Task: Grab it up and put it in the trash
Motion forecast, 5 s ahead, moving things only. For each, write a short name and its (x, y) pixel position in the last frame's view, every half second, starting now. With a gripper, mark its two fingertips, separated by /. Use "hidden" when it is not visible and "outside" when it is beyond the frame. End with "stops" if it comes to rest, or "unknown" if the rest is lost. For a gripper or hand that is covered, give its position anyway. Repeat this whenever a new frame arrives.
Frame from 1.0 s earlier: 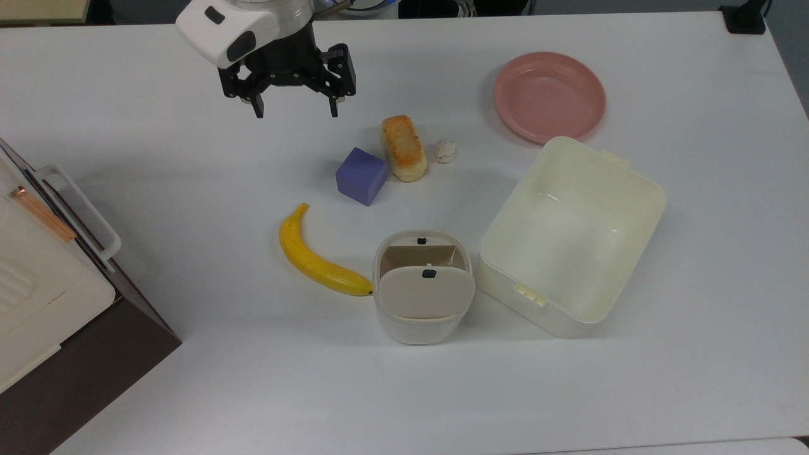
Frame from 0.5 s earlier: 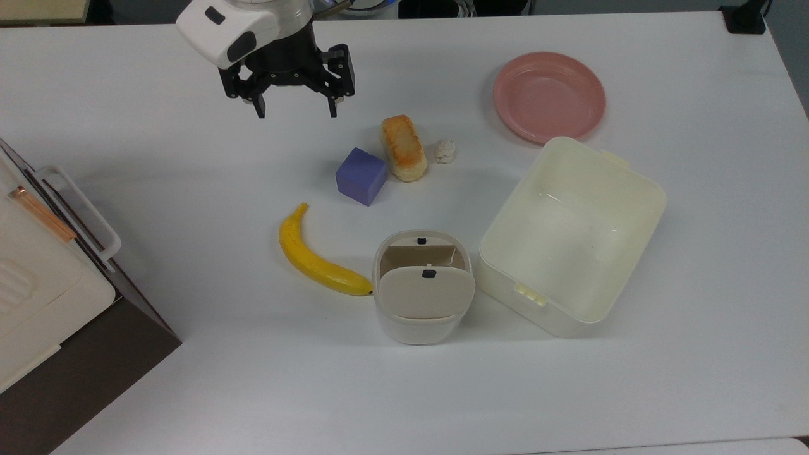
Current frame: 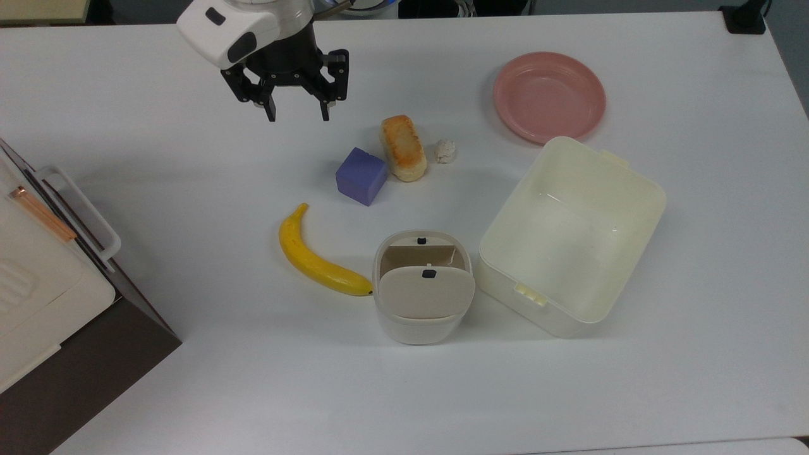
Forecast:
gripper: (275, 115)/(324, 114) (293, 121)/(340, 116) (334, 111)/(377, 101) (377, 113)/(415, 98) (429, 112)/(465, 96) (441, 129)/(476, 115) (440, 153)/(474, 142) (438, 159)/(460, 151) (446, 155)/(467, 148) (425, 155)/(449, 148) (434, 146)/(457, 137)

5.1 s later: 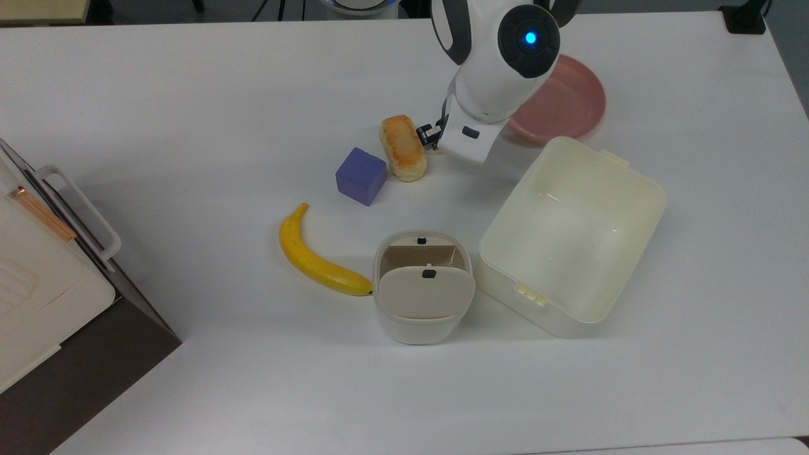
crumpled white paper ball: (442, 145) (442, 145) (442, 145) (442, 145) hidden hidden (427, 176) (431, 239) hidden hidden hidden
gripper: (435, 144)/(458, 135) (436, 134)/(458, 124) (431, 135)/(452, 125) (434, 145)/(455, 136) (438, 151)/(450, 145) (437, 159)/(447, 155) (421, 173)/(434, 170) (421, 248)/(441, 249) (403, 249)/(455, 252) (353, 169)/(421, 181) (280, 130)/(349, 134)

